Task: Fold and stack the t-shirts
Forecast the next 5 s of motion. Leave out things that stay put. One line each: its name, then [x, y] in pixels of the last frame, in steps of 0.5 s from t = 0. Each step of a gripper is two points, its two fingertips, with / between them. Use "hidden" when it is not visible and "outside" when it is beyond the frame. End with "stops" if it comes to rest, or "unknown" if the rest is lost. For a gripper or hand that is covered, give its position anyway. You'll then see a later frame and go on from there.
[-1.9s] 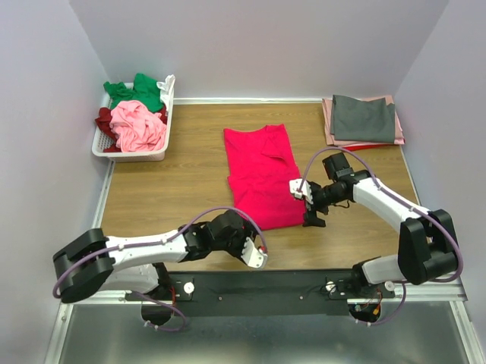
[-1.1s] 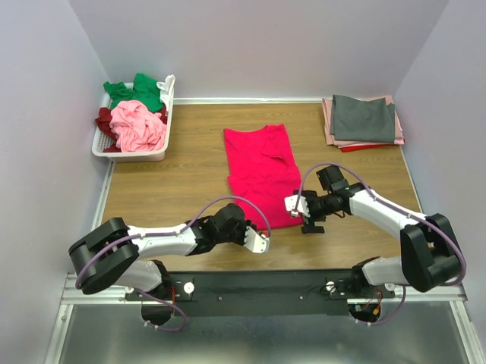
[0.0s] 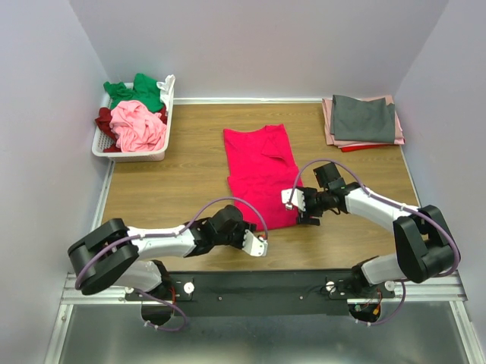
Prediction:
magenta t-shirt: [263, 177] [263, 177] [263, 177] [263, 177] [263, 177] [263, 178] [269, 184] [271, 188] [273, 179] [272, 174] [271, 167]
robot's left gripper: [249, 225]/[247, 235] [252, 223]/[251, 226] [251, 225]/[251, 225] [252, 225]/[252, 225] [252, 226]/[252, 226] [252, 226]/[252, 226] [254, 233]/[254, 233] [254, 232]/[254, 232] [253, 219]/[253, 219] [246, 179]/[246, 179] [246, 154]/[246, 154]
robot's right gripper: [299, 222]/[297, 202] [299, 222]/[298, 203] [300, 221]/[298, 205] [302, 225]/[299, 209] [301, 223]/[299, 213] [299, 216]/[299, 216] [306, 227]/[306, 227] [309, 228]/[309, 228] [306, 202]/[306, 202] [300, 174]/[300, 174] [297, 148]/[297, 148]

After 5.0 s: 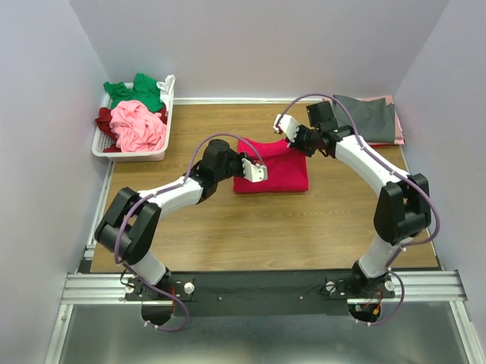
magenta t-shirt: [271, 167] [270, 163] [270, 162] [270, 159] [270, 158] [270, 158] [270, 158] [264, 160] [270, 158] [294, 144] [308, 132]
robot's left gripper: [246, 154]/[246, 154] [246, 145]/[246, 145] [246, 140]/[246, 140] [248, 136]/[248, 136] [234, 103]/[247, 120] [190, 93]/[218, 104] [187, 150]/[212, 163] stops
robot's right gripper: [297, 148]/[297, 148] [294, 143]/[294, 143] [294, 139]/[294, 139] [296, 137]/[296, 137] [294, 136]/[311, 122] [300, 142]/[318, 140] [288, 146]/[302, 148] [283, 149]/[283, 149] [290, 142]/[290, 142] [309, 124]/[309, 124] [325, 110]/[325, 110]

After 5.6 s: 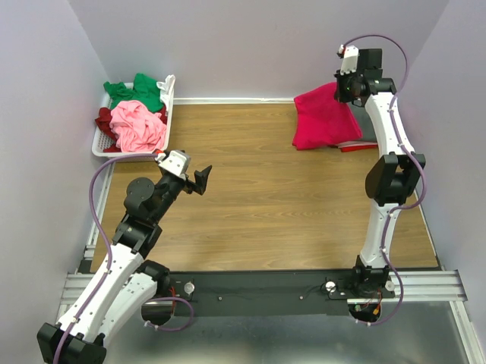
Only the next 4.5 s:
magenta t-shirt: [326, 118] [333, 112] [341, 108] [348, 104] [350, 107] [351, 106] [352, 107] [356, 111] stops
robot's left gripper: [186, 151]/[211, 165] [186, 151]/[211, 165] [186, 151]/[211, 165] [187, 151]/[211, 165] [188, 152]/[212, 166] [189, 152]/[213, 166] [189, 152]/[213, 166] [189, 152]/[213, 166] [188, 152]/[212, 166] [165, 141]/[194, 147]
robot's right gripper: [336, 96]/[336, 96] [342, 91]/[342, 91] [352, 84]/[352, 84] [358, 78]/[358, 78] [363, 84]/[363, 84] [372, 80]/[372, 80] [375, 82]/[375, 82] [372, 94]/[393, 85] [346, 98]/[370, 86] [335, 132]/[359, 124]

